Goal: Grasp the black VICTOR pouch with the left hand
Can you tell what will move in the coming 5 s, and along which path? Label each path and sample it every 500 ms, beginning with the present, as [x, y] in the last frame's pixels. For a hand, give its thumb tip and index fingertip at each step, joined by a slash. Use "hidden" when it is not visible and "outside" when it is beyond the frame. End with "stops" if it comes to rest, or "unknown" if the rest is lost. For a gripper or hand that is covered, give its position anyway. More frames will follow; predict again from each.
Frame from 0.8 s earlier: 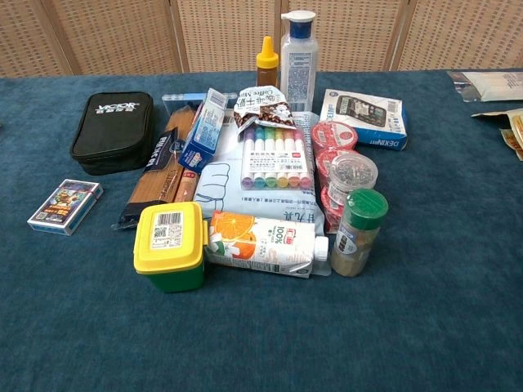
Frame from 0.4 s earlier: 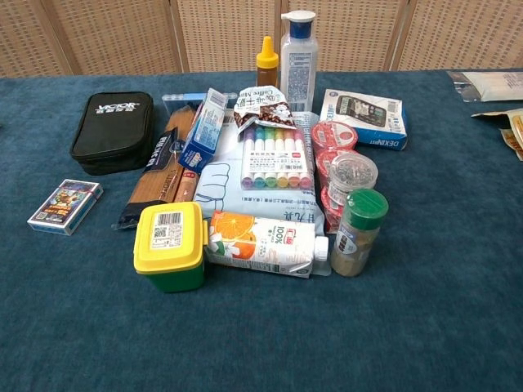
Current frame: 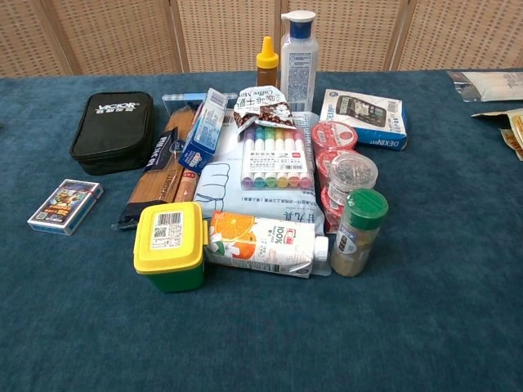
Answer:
left robot hand: outside outside [2, 136]/[35, 77] [26, 145]/[84, 88] [56, 150]/[114, 99] [76, 156]/[132, 97] [85, 160]/[139, 97] [84, 161]/[135, 98] [93, 163]/[141, 103] [102, 164]/[146, 113] [104, 148]/[136, 106]

